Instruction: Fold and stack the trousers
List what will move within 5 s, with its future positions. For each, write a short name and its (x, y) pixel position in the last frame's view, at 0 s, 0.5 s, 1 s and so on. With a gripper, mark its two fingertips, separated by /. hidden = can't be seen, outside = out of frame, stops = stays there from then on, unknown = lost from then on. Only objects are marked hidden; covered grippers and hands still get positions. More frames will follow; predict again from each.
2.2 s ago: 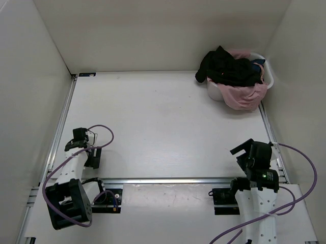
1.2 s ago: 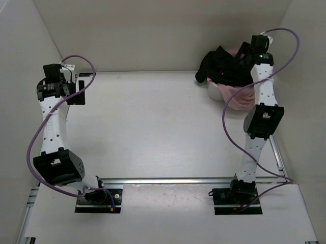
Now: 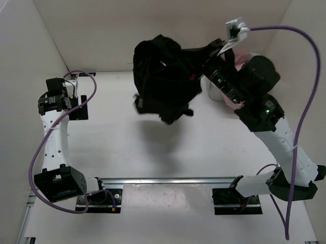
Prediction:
black trousers: (166, 79) (149, 135) (153, 144) (153, 144) (157, 133) (167, 114) (177, 122) stops
robot's left gripper: (65, 119)/(84, 118) (67, 121)/(85, 122) (87, 159)/(99, 167) (92, 168)/(92, 168) (83, 136)/(83, 136) (79, 119)/(80, 119) (84, 132)/(85, 132) (89, 136)/(89, 137) (89, 137)/(90, 138) (89, 139)/(90, 140) (89, 142)/(90, 142)
robot's right gripper: (173, 50)/(173, 50) (190, 105)/(202, 113) (188, 119)/(202, 125) (171, 126)/(186, 125) (188, 112)/(188, 112) (199, 75)/(199, 75) (206, 137)/(222, 138) (197, 157)/(209, 159) (193, 167)/(207, 161) (189, 167)/(201, 157) (189, 160)/(189, 160)

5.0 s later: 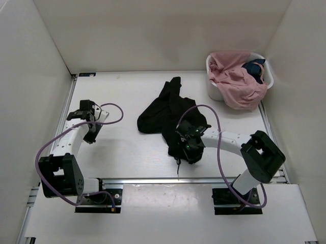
black trousers: (177, 121) (142, 87) (161, 117) (184, 136) (185, 136) (185, 136) (166, 111) (156, 112) (162, 136) stops
robot's left gripper: (89, 142)/(90, 142) (86, 138)/(90, 140) (89, 125)/(96, 129) (115, 142)/(121, 149) (128, 138)/(134, 146) (134, 144)/(134, 144) (100, 99)/(100, 99) (85, 132)/(91, 136) (81, 132)/(92, 139) (84, 114)/(96, 116) (74, 119)/(86, 118)
robot's right gripper: (189, 160)/(189, 160) (146, 62)/(146, 62) (210, 104)/(210, 104) (231, 137)/(240, 147) (212, 137)/(229, 146) (216, 148)/(229, 157) (217, 94)/(217, 94) (219, 108)/(219, 108) (224, 148)/(224, 148) (223, 142)/(238, 152) (228, 139)/(239, 152)

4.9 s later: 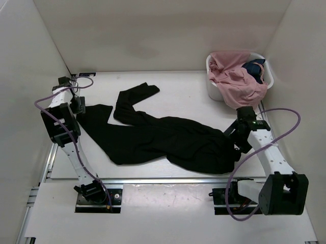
black trousers: (162, 136) (163, 134) (169, 119) (166, 120) (168, 137) (170, 125) (163, 121) (163, 121) (163, 122) (163, 122) (166, 124)
robot's left gripper: (71, 118)/(83, 117) (86, 114)/(87, 114) (74, 108)/(74, 108) (64, 128)/(64, 128) (70, 161)/(70, 161) (51, 109)/(51, 109) (72, 141)/(72, 141) (72, 143)/(72, 143) (73, 146)/(73, 146) (69, 147)/(69, 147) (66, 144)/(66, 144)
robot's right gripper: (227, 138)/(240, 149) (229, 149)/(230, 150) (250, 95)/(250, 95) (249, 138)/(249, 138) (246, 158)/(246, 158) (274, 107)/(274, 107) (242, 134)/(243, 136) (203, 115)/(213, 125) (204, 126)/(210, 134) (217, 127)/(217, 127) (246, 119)/(246, 119)

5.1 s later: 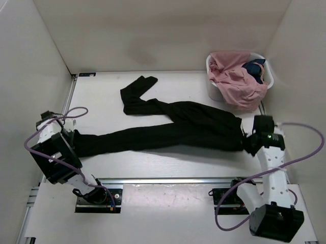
black trousers: (167, 125) (172, 140) (171, 146) (170, 148) (170, 148) (170, 148) (170, 148) (169, 149) (166, 149) stops
robot's left gripper: (72, 154)/(72, 154) (69, 166)/(69, 166) (61, 173)/(65, 172) (47, 164)/(58, 163) (53, 168)/(63, 167) (54, 169)/(54, 169) (53, 181)/(56, 180) (38, 179)/(43, 179) (46, 170)/(51, 171) (65, 157)/(70, 157) (95, 87)/(104, 89)
robot's right gripper: (245, 148)/(245, 148) (246, 170)/(246, 170) (250, 173)/(250, 173) (251, 168)/(254, 175) (247, 153)/(253, 163) (236, 163)/(236, 163) (240, 163)/(240, 163) (252, 150)/(253, 151) (245, 158)/(246, 160) (245, 166)/(246, 168) (253, 129)/(260, 140)

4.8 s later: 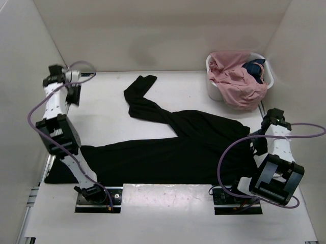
black trousers: (164, 149) (164, 149) (163, 151) (161, 152) (161, 151) (161, 151) (159, 146) (158, 154) stops
robot's left gripper: (71, 105)/(79, 106) (125, 97)/(135, 102) (125, 103)/(125, 103) (106, 113)/(114, 117) (98, 108)/(108, 108) (99, 105)/(99, 105) (62, 114)/(62, 114) (65, 152)/(71, 151) (54, 129)/(63, 128) (64, 139)/(72, 137) (66, 137)/(66, 137)
robot's right gripper: (250, 144)/(256, 154) (243, 126)/(251, 136) (241, 133)/(241, 133) (244, 127)/(244, 127) (240, 125)/(240, 125) (245, 120)/(245, 120) (255, 117)/(255, 117) (253, 124)/(253, 124) (253, 128)/(253, 128) stops

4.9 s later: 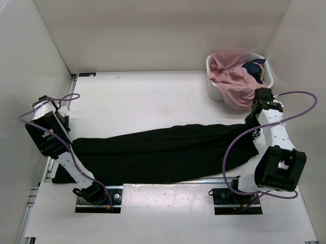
black trousers: (158, 155) (156, 147) (156, 149) (157, 154) (156, 156) (156, 156) (156, 157) (156, 157) (160, 156) (159, 139) (143, 139)
robot's left gripper: (69, 140)/(69, 140) (54, 119)/(54, 119) (54, 149)/(54, 149) (54, 156)/(54, 156) (44, 157)/(44, 157) (51, 174)/(51, 174) (49, 177)/(56, 177) (49, 161)/(57, 162) (75, 164)/(83, 166) (91, 142)/(98, 144) (93, 141)/(100, 143)
robot's right gripper: (252, 128)/(252, 128) (256, 114)/(256, 114) (255, 142)/(255, 142) (255, 146)/(255, 146) (258, 148)/(258, 148) (255, 164)/(255, 164) (248, 154)/(256, 169) (240, 158)/(248, 174) (244, 164)/(244, 164) (259, 132)/(259, 133) (169, 127)/(169, 127)

